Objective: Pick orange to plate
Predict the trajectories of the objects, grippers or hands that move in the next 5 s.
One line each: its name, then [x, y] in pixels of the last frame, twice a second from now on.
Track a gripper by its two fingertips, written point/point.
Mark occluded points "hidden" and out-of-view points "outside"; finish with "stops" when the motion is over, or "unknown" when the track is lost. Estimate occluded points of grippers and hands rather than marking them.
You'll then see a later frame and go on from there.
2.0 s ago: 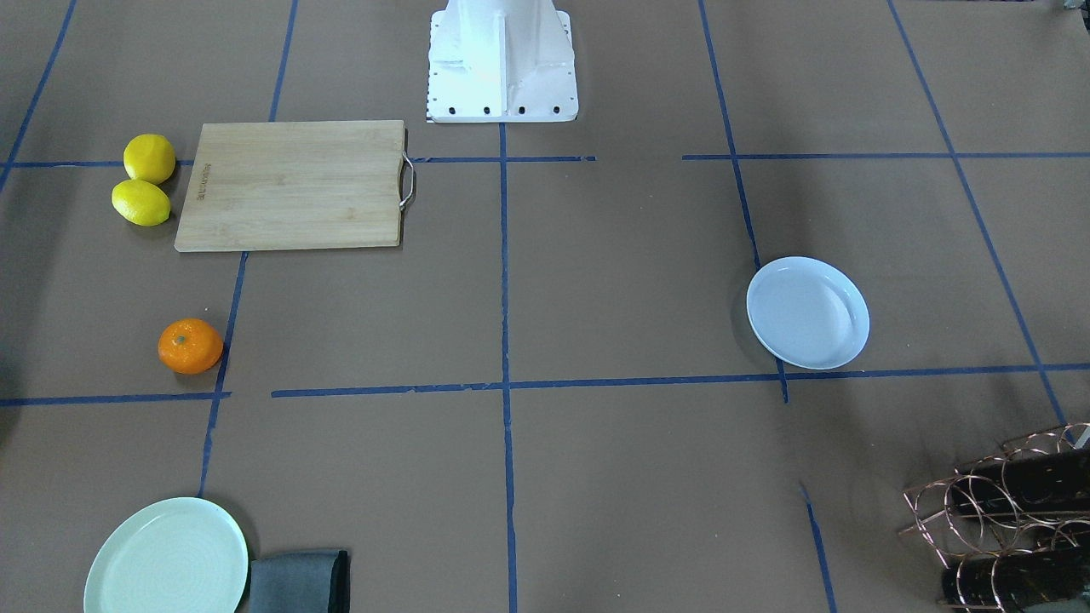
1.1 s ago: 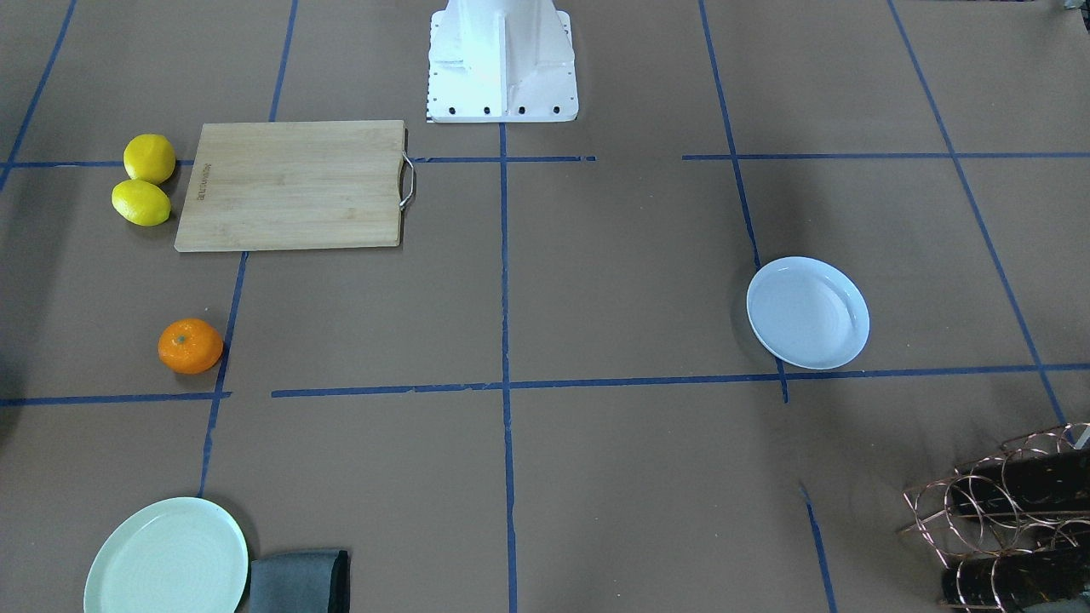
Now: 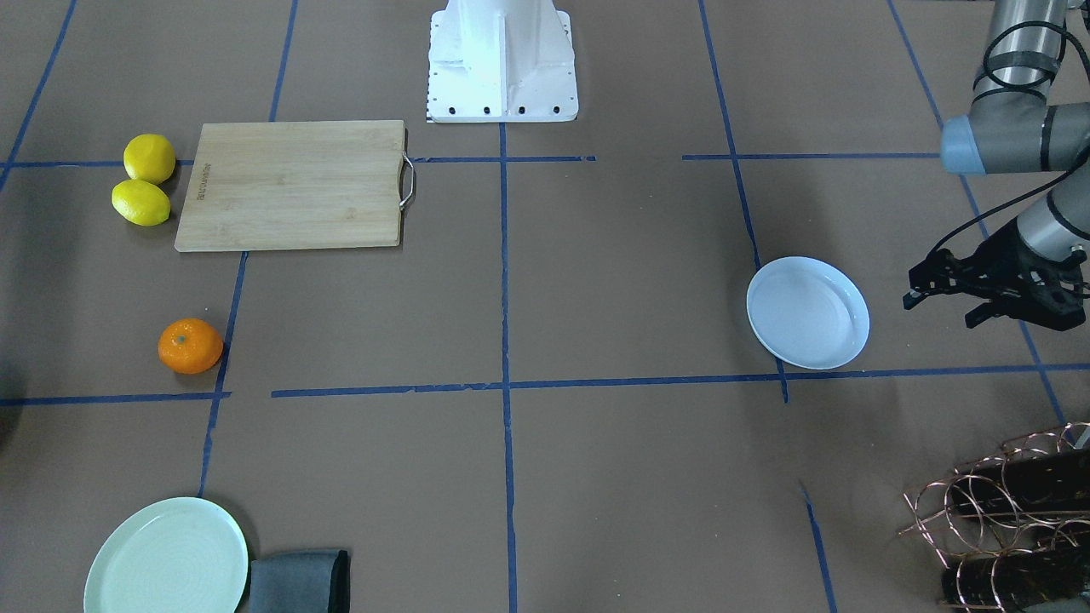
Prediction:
pale blue plate: [807, 313] [807, 313] [804, 312] [800, 309] [792, 306] [750, 306] [701, 305] [616, 309] [540, 317] [506, 321] [502, 321]
robot's left gripper: [968, 323]/[910, 304] [913, 326]/[857, 316] [874, 324]/[837, 318] [861, 322]/[839, 318] [848, 315]/[845, 315] [855, 296]/[854, 296] [754, 302]/[753, 302] [604, 293]/[603, 294] [571, 307]/[570, 307] [568, 303]/[551, 305] [601, 290]/[551, 285]
robot's right gripper: outside outside outside outside outside outside [38, 297]/outside [139, 301]/[72, 306] [161, 301]/[95, 306] [180, 303]/[113, 308] [202, 327]/[136, 332]

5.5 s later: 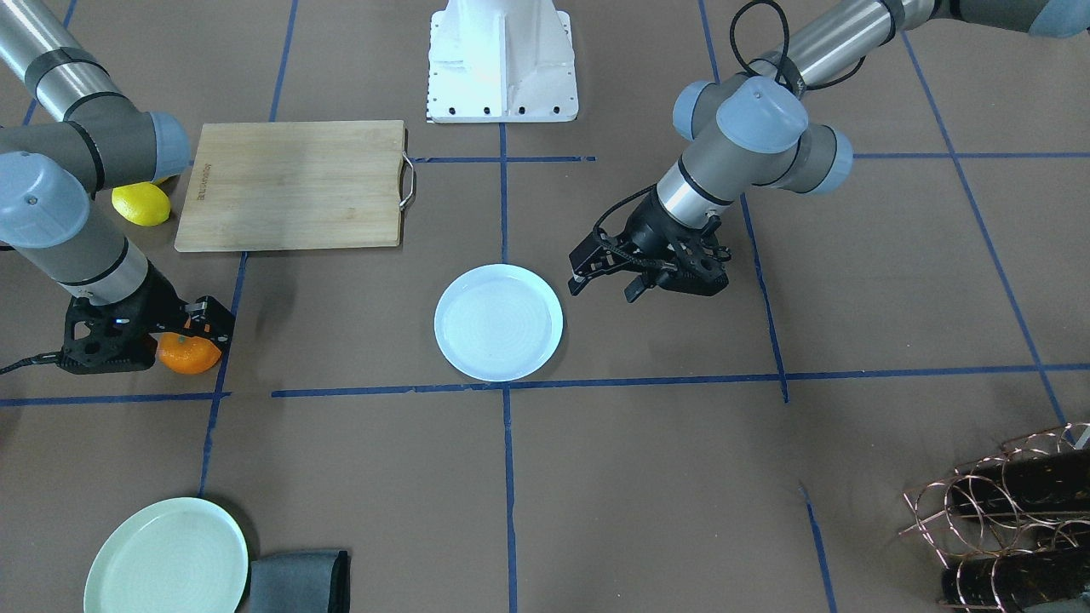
orange: [189, 346] [185, 347] [186, 347] [188, 346] [227, 341] [334, 328] [440, 315] [476, 314] [498, 316] [513, 317] [513, 317]
robot's left gripper: [626, 297]/[574, 290] [629, 298]/[578, 290] [629, 297]/[577, 289] [628, 296]/[576, 287] [664, 304]/[611, 294] [794, 317]/[736, 293] [902, 322]/[840, 302] [934, 329]/[871, 314] [964, 337]/[899, 324] outside/[1027, 321] outside
robot's right gripper: [223, 345]/[158, 349] [222, 348]/[158, 352] [218, 347]/[153, 350] [217, 346]/[159, 349] [220, 339]/[168, 344] [322, 321]/[271, 325] [467, 314]/[418, 316] [519, 308]/[472, 309] [510, 305]/[446, 304] [346, 278]/[265, 280] [82, 272]/outside

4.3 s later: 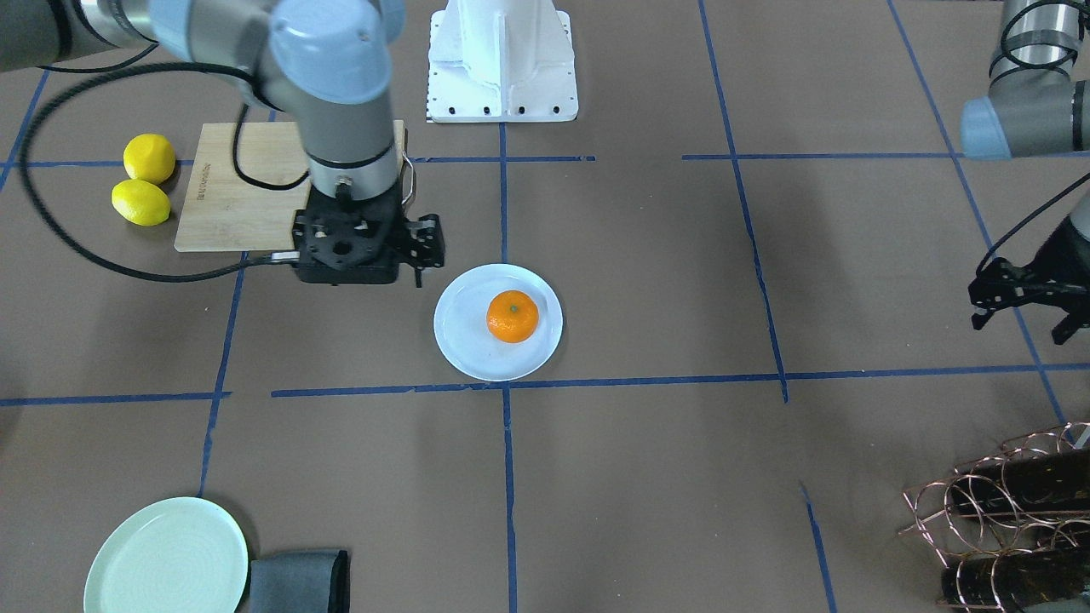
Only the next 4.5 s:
robot's left gripper: [1049, 340]/[975, 326] outside outside outside stops
robot's right gripper: [419, 282]/[345, 281] [160, 275]/[67, 288] outside outside outside outside stops

